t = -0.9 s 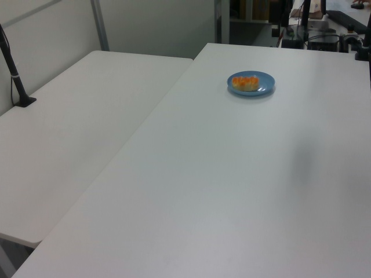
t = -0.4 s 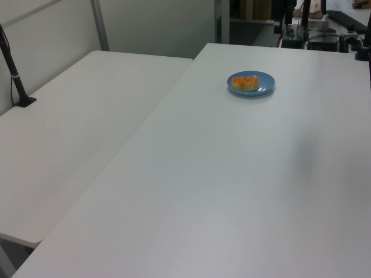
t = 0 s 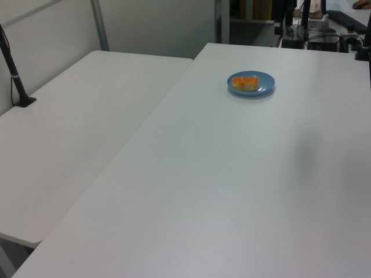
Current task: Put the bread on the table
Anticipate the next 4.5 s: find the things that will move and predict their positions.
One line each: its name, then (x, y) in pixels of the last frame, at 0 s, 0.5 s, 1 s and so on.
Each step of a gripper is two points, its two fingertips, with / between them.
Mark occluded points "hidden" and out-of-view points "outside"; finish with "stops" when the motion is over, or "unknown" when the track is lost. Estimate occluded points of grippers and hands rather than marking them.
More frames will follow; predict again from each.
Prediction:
orange-topped bread: (245, 83) (245, 83) (245, 83) (245, 83) (245, 83) (245, 83) (239, 85) (230, 95) (223, 108) (223, 118)
gripper: (289, 25)/(279, 34) (286, 28)/(277, 38) (267, 40)/(259, 50) (258, 52)/(254, 63) (255, 67)/(249, 78) (255, 78)/(249, 89) (247, 84)/(243, 88) (237, 82)/(234, 87) (230, 112)/(226, 119) (228, 105)/(220, 117)

